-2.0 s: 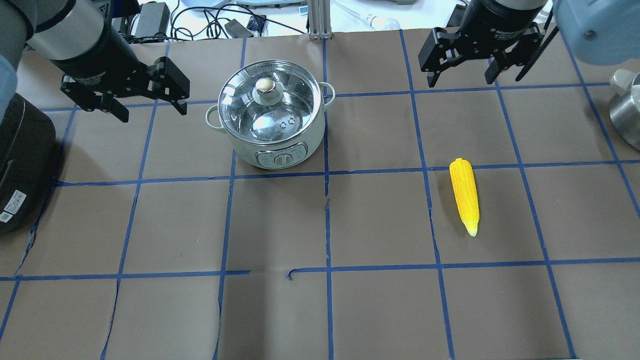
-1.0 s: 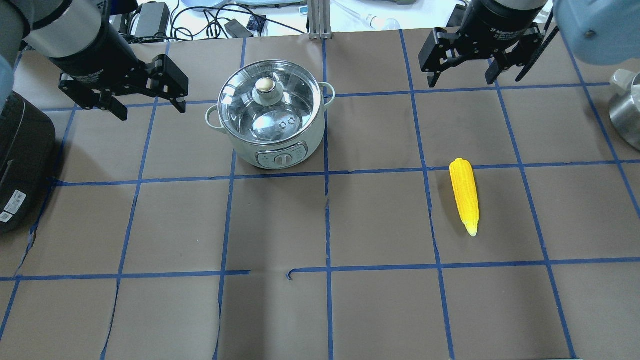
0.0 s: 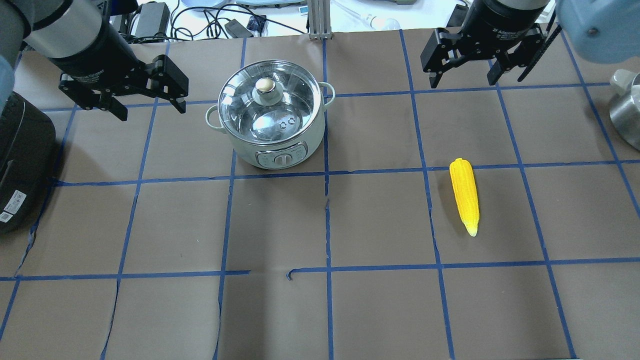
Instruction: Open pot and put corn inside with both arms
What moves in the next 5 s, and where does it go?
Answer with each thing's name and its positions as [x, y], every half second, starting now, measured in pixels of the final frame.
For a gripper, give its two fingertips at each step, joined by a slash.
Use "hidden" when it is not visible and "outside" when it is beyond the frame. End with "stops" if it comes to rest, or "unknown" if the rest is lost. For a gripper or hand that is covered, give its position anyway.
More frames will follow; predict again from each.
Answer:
glass pot lid: [269, 101] [269, 101] [269, 101] [269, 101] [269, 101] [269, 101] [269, 101] [269, 101] [269, 101] [267, 99] [255, 87]
robot's left gripper: [129, 116]/[182, 109] [129, 116]/[182, 109] [129, 116]/[182, 109] [129, 117]/[182, 109] [134, 116]/[186, 109] [157, 109]/[204, 103] [206, 85]/[246, 77] [241, 81]/[280, 75] [246, 90]/[281, 85] [251, 90]/[276, 86] [243, 73]/[264, 71]
robot's right gripper: [435, 83]/[488, 81] [460, 93]/[515, 90] [466, 96]/[520, 94] [460, 92]/[514, 91] [454, 87]/[507, 86] [446, 97]/[494, 96] [440, 137]/[480, 137] [440, 165]/[476, 165] [445, 179]/[480, 177] [448, 182]/[479, 179] [456, 174]/[471, 173]

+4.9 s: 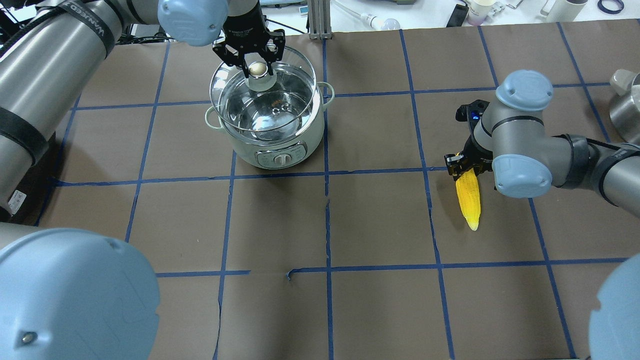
glass pot lid: [263, 88] [197, 85] [133, 121] [132, 146] [132, 170] [139, 173] stops
yellow corn cob: [467, 192] [451, 156] [403, 108] [343, 95] [284, 84] [263, 95] [269, 110] stops
robot's left gripper: [247, 75]/[268, 73] [178, 68]/[199, 68] [118, 106]/[136, 109] [110, 144]/[128, 146] [116, 160]/[133, 161] [118, 159]/[136, 161] [102, 145]/[136, 149] [81, 118]/[119, 122] [93, 107]/[143, 105] [130, 103]/[188, 103] [146, 99]/[201, 97]
robot's right gripper: [456, 177]/[471, 175] [440, 138]/[454, 136] [390, 90]/[404, 88] [326, 65]/[342, 64] [281, 64]/[296, 66] [260, 76]/[276, 78] [243, 83]/[279, 88] [255, 81]/[295, 82] [344, 69]/[386, 66] [408, 89]/[457, 84] [418, 107]/[468, 101]

